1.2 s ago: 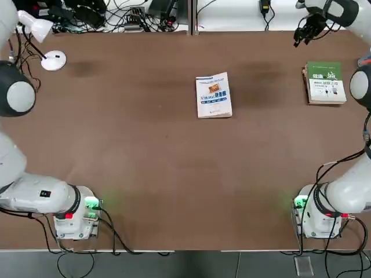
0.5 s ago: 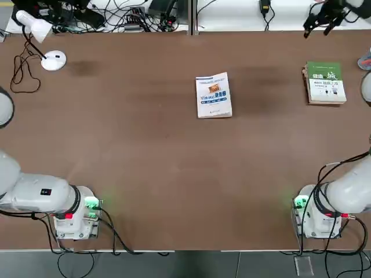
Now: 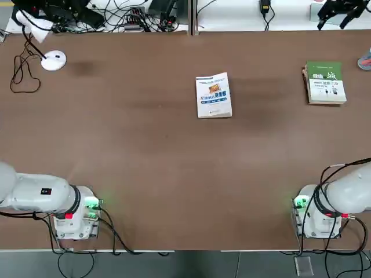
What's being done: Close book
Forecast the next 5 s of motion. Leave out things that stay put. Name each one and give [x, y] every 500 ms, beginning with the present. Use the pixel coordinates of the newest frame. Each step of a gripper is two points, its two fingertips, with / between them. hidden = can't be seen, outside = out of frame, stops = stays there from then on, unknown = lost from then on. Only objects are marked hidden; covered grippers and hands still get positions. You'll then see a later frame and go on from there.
left gripper: [65, 27]/[39, 21] [54, 28]/[28, 23] [43, 30]/[17, 24] [40, 28]/[15, 23] [38, 26]/[13, 22] [38, 25]/[12, 21] [37, 25]/[12, 20] [36, 27]/[12, 20] stops
right gripper: [319, 30]/[342, 29] [323, 26]/[347, 24] [326, 23]/[351, 19] [325, 20]/[351, 17] [324, 18]/[350, 15] stops

